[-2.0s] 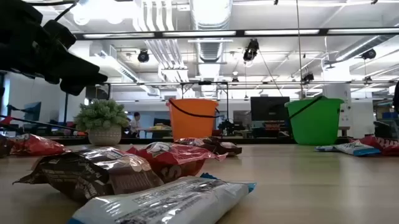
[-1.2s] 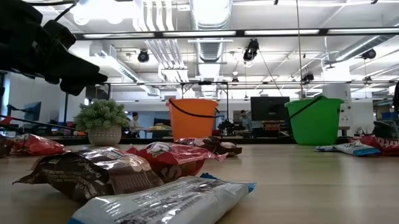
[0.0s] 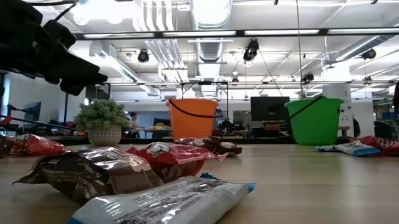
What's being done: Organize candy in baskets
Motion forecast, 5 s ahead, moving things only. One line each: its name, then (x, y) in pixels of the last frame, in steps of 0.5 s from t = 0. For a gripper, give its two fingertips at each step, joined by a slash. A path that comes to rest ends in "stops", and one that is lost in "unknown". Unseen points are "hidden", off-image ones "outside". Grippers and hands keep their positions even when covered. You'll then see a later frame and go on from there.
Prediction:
robot's left gripper: (106, 80)/(100, 72) (106, 80)/(99, 72) (106, 80)/(99, 72) (106, 80)/(100, 72) (106, 80)/(100, 72) (106, 80)/(99, 72) (109, 77)/(105, 69) (112, 68)/(108, 59) (112, 71)/(111, 68) (112, 74)/(112, 73) (115, 72)/(114, 67)
robot's right gripper: outside outside outside/(390, 9) (367, 15)/(353, 23) (367, 12)/(354, 25) (367, 11)/(354, 25) (367, 11)/(354, 26) (366, 13)/(353, 26) (360, 20)/(359, 21) (359, 20)/(359, 21) (349, 30)/(348, 30)

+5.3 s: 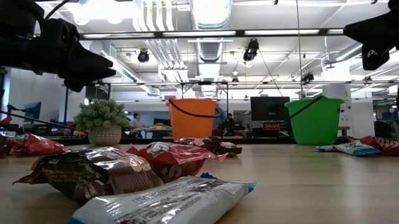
robot's left gripper: (116, 74)/(114, 67) (118, 71)/(116, 62) (118, 75)/(117, 67) (119, 88)/(118, 81) (132, 71)/(132, 65) (138, 81)/(137, 79) (146, 98)/(140, 96) (155, 100)/(145, 97) (174, 107)/(161, 104) (184, 119)/(169, 117) (191, 122)/(176, 120)
robot's right gripper: (344, 33)/(344, 33) (350, 27)/(349, 28) (351, 25)/(341, 37) (342, 32)/(336, 45) (336, 39)/(334, 50) (335, 32)/(334, 44) (335, 22)/(333, 34) (335, 23)/(333, 34) stops

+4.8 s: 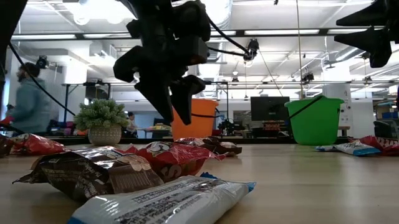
brown candy packet: (196, 145) (196, 145) (196, 145) (196, 145) (196, 145) (194, 145) (195, 145) (203, 131) (213, 108) (231, 77) (244, 66)
robot's left gripper: (187, 123)/(171, 121) (189, 132)/(173, 131) (191, 138)/(177, 138) (190, 139)/(179, 138) (192, 139)/(179, 140) (187, 153)/(173, 154) (185, 151)/(177, 151) (180, 150)/(180, 150) (190, 127)/(189, 127) (220, 81)/(220, 81) (236, 71)/(236, 71)

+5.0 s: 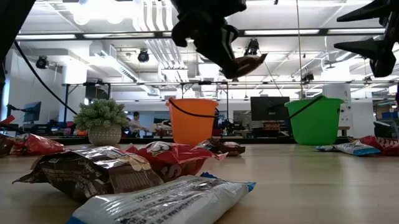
brown candy packet: (244, 66) (249, 63) (246, 57) (244, 50) (242, 45) (243, 44) (244, 43) (245, 42) (250, 39) (275, 22) hidden
robot's left gripper: (236, 71)/(236, 71) (240, 69)/(240, 69) (231, 71)/(231, 71) (231, 55)/(231, 55) (238, 48)/(238, 48) (239, 46)/(239, 46) (239, 47)/(238, 47) (239, 47)/(237, 47) (231, 55)/(227, 55) (214, 66)/(207, 67) (204, 73)/(198, 75)
robot's right gripper: (335, 23)/(333, 45) (318, 15)/(318, 38) (275, 26)/(281, 48) (257, 30)/(266, 52) (248, 23)/(257, 46) (242, 28)/(251, 46) (245, 35)/(247, 40) (246, 35)/(247, 37) (251, 34)/(252, 37) (283, 18)/(283, 21) (312, 2)/(312, 5)

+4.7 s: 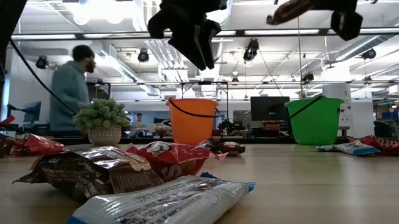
robot's left gripper: (211, 68)/(204, 69) (203, 76)/(197, 78) (208, 57)/(205, 59) (201, 26)/(201, 24) (194, 31)/(194, 29) (191, 32)/(191, 30) (179, 35)/(177, 33) (175, 29)/(173, 26) stops
robot's right gripper: (296, 1)/(297, 5) (320, 8)/(320, 11) outside outside outside outside outside outside outside outside outside

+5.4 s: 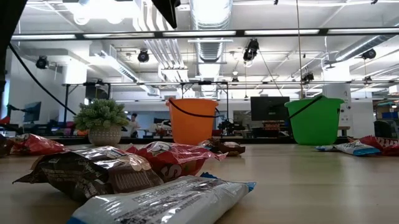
robot's left gripper: (174, 27)/(171, 23) (176, 18)/(173, 9) (179, 18)/(176, 8) (163, 21)/(160, 11) (138, 10)/outside (126, 21)/(121, 11) (132, 29)/(127, 20) (131, 35)/(128, 27) (133, 46)/(130, 40) stops
robot's right gripper: outside outside outside outside (308, 14)/(318, 22) (315, 34)/(325, 39) (348, 72)/(357, 74) (366, 89)/(374, 90) (379, 104)/(387, 105) (387, 112)/(390, 113) outside/(397, 120)

